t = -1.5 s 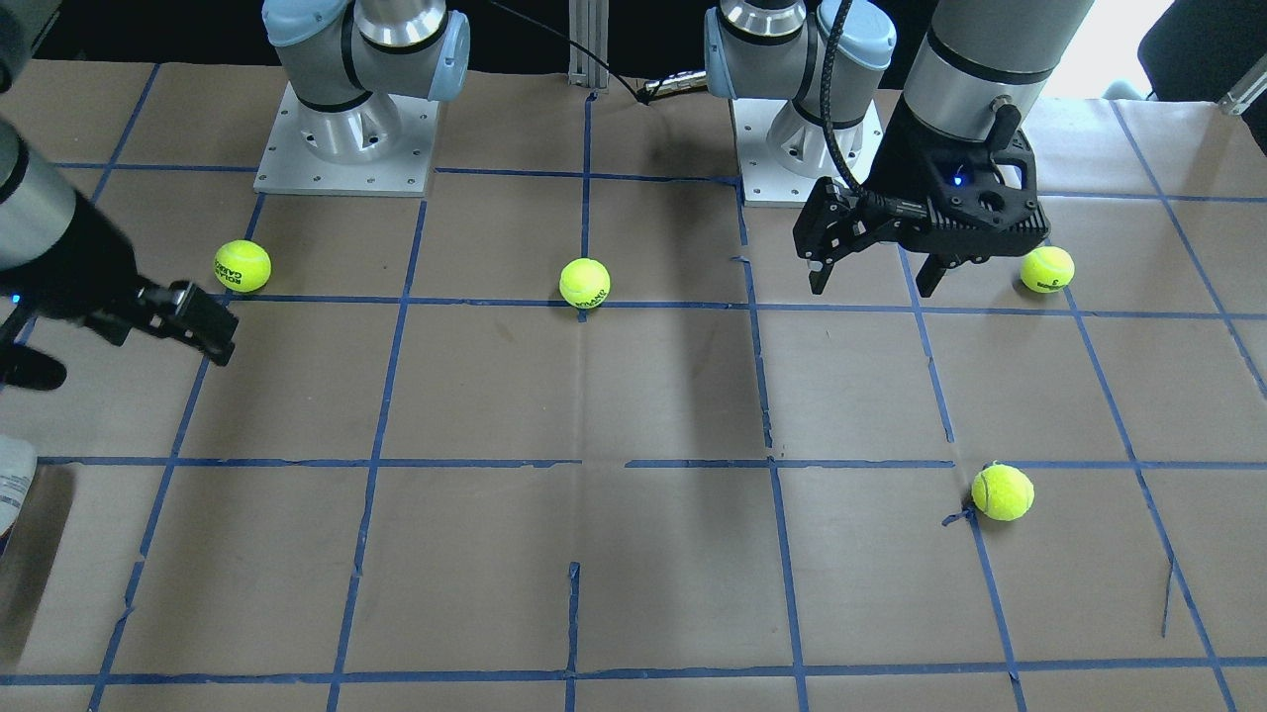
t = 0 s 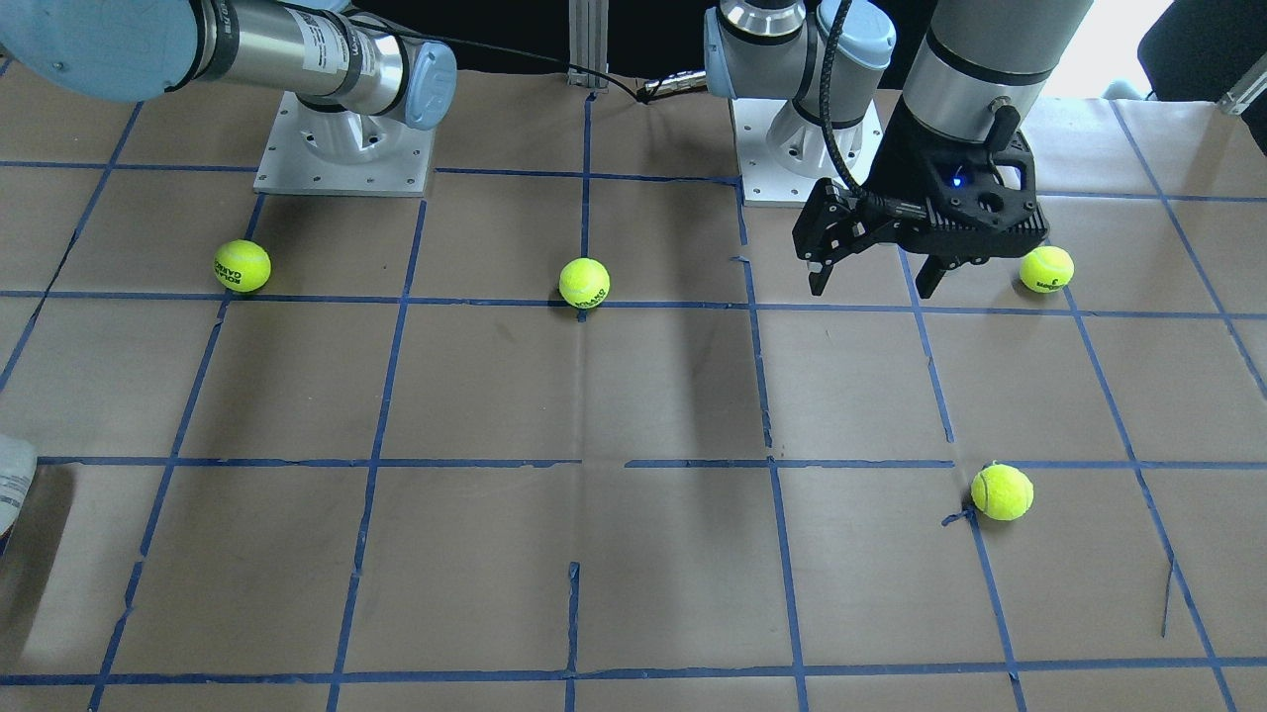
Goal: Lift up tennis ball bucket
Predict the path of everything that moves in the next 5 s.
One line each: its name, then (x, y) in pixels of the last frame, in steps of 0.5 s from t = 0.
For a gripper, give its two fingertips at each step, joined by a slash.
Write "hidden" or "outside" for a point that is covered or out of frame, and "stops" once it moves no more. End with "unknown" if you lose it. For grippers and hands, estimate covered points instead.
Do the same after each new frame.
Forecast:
white tennis ball can: (6, 485) (4, 480) (56, 480) (225, 490) (394, 500) (509, 497) (578, 485) (591, 485) stops
robot's left gripper: (915, 294)/(818, 291) (915, 294)/(818, 291) (915, 293)/(818, 291) (916, 293)/(818, 291) (917, 293)/(819, 291) (932, 295)/(835, 294) (940, 295)/(843, 296) (940, 296)/(844, 296) (905, 316)/(814, 312) (799, 417)/(725, 405) (701, 479)/(645, 461)
robot's right gripper: outside outside outside (204, 576)/(118, 612) (485, 530)/(437, 588) (642, 467)/(622, 524) (676, 458)/(661, 514) (621, 471)/(587, 545) (401, 415)/(327, 485) (344, 268)/(247, 311) (320, 235)/(217, 246)

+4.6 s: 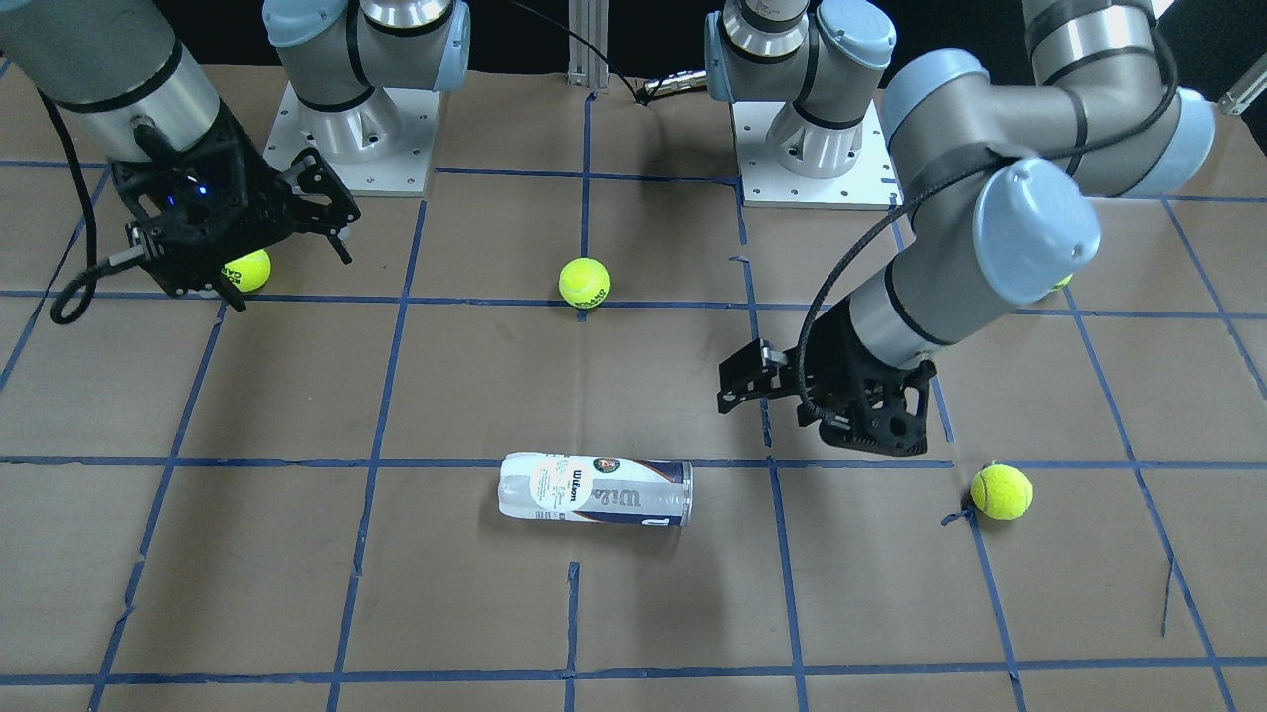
white tennis ball can: (594, 489) (594, 489) (593, 487) (591, 486) (595, 474) (610, 459) (634, 485) (659, 511) (680, 533) (685, 539) (690, 545)
robot's left gripper: (771, 435)/(702, 422) (689, 485)/(637, 466) (670, 493)/(624, 470) (647, 483)/(619, 469) (619, 447)/(617, 447) (646, 420)/(643, 420) (686, 465)/(682, 465) (646, 493)/(642, 492) (652, 500)/(649, 499) (658, 514)/(655, 513) (680, 518)/(628, 500)
robot's right gripper: (340, 250)/(240, 283) (316, 239)/(213, 248) (318, 275)/(219, 284) (319, 303)/(220, 310) (330, 319)/(233, 326) (342, 329)/(240, 338) (323, 331)/(219, 337) (310, 331)/(207, 336) (312, 336)/(210, 342) (303, 319)/(198, 324) (307, 333)/(203, 337)

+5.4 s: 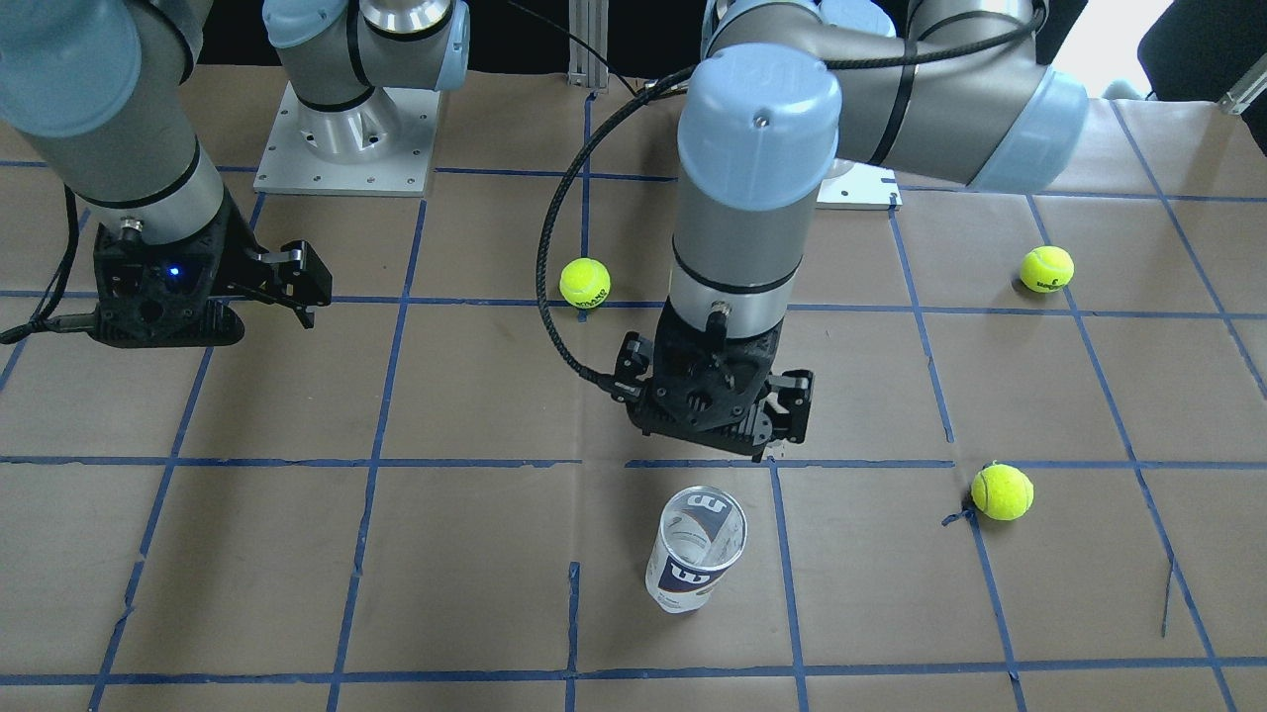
robot's left gripper: (753, 452)/(655, 429) (837, 342)/(739, 336) (874, 312)/(778, 310) (879, 308)/(784, 306) (879, 308)/(784, 306) (879, 308)/(784, 306) (881, 291)/(786, 290) (890, 279)/(796, 279) stops
robot's right gripper: (307, 323)/(204, 327) (312, 319)/(209, 324) (312, 323)/(210, 327) (309, 322)/(206, 326) (331, 322)/(230, 327) (307, 337)/(205, 330) (305, 334)/(202, 326) (301, 334)/(198, 325) stops

